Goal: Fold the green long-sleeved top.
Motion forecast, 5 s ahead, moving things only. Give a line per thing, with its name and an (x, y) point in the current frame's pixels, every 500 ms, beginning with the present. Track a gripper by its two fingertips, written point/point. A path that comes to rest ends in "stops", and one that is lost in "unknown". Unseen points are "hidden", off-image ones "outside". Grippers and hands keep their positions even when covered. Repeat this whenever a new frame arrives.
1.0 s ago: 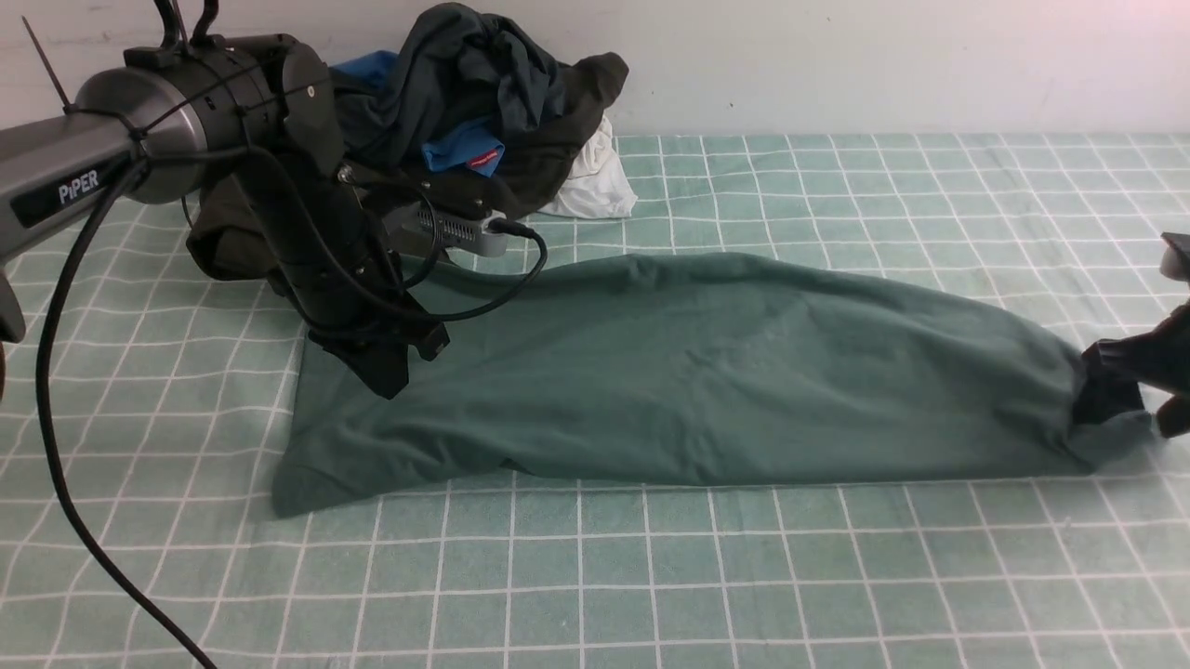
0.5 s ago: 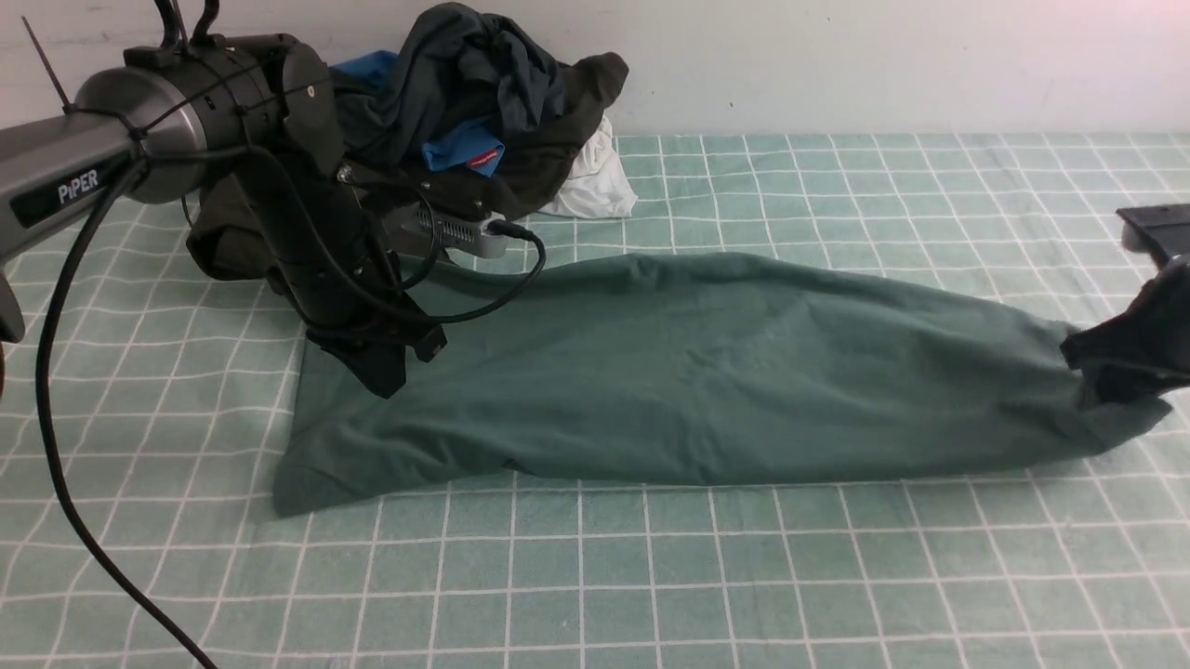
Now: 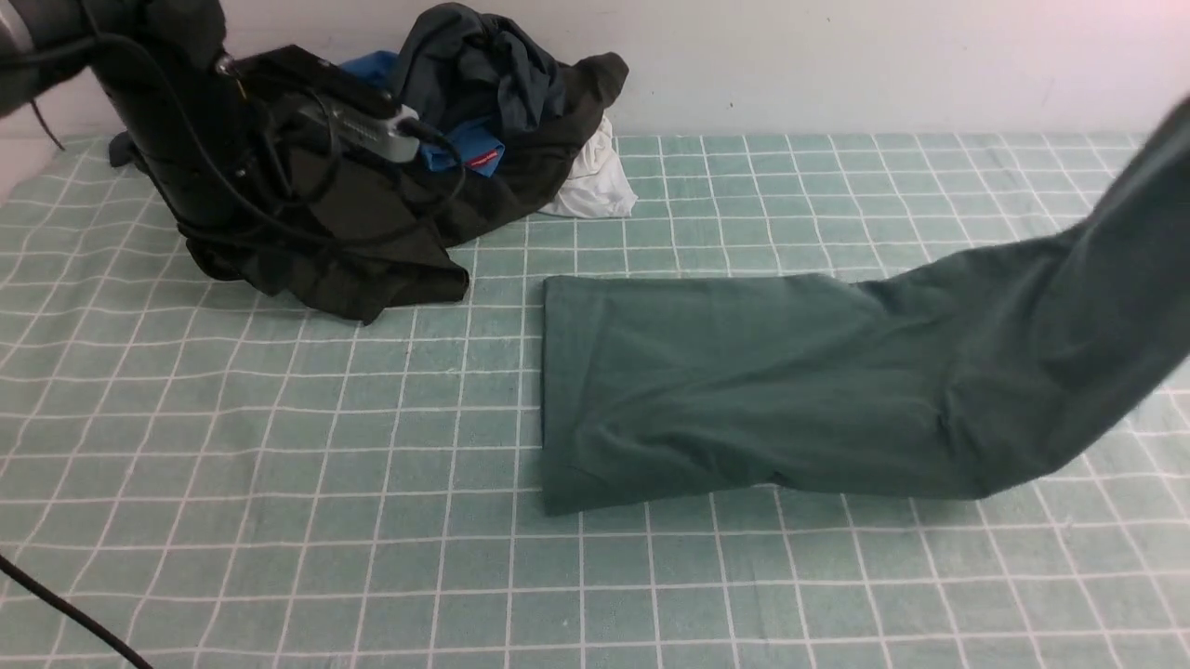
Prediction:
green long-sleeved top: (870, 375) (792, 385) (718, 396) stops
robot's left gripper: (277, 282)/(277, 282) (166, 152)/(166, 152) (220, 179)/(220, 179) (475, 323)/(475, 323) (522, 449)/(522, 449) (297, 153)/(297, 153) outside outside stops
robot's right gripper: outside (665, 179)/(673, 177) (544, 256)/(588, 240) (866, 340)/(914, 325) (887, 375)/(930, 363) (1088, 71)/(1158, 53) outside outside outside outside outside

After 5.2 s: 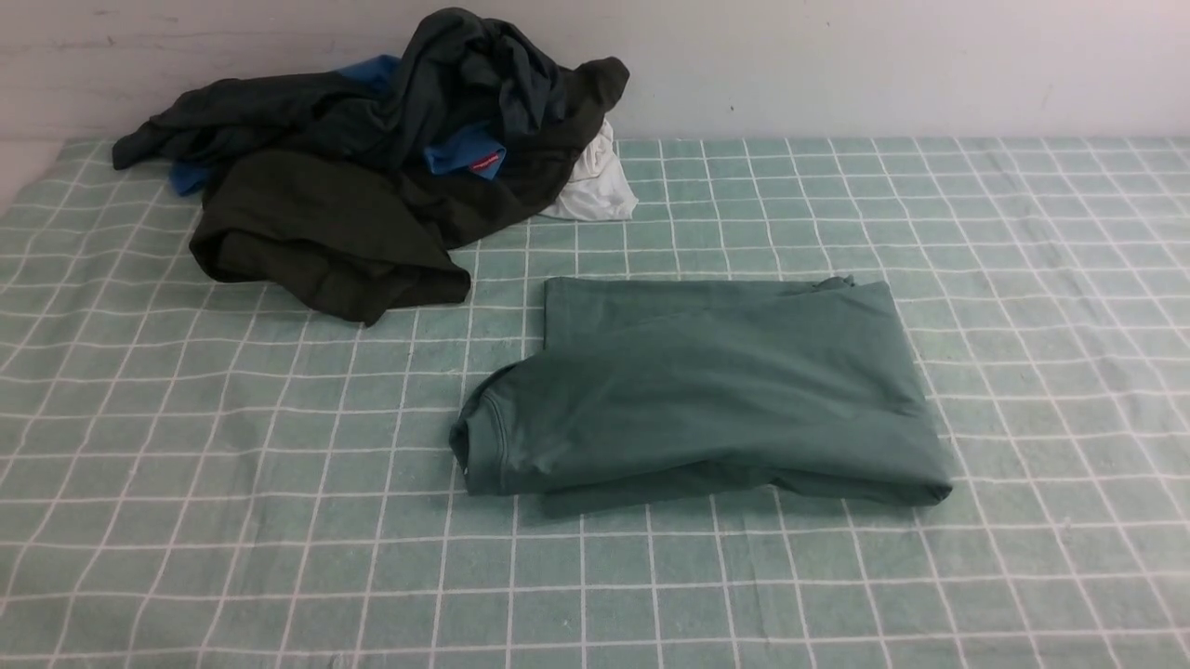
robot's left gripper: outside outside outside outside outside outside stops

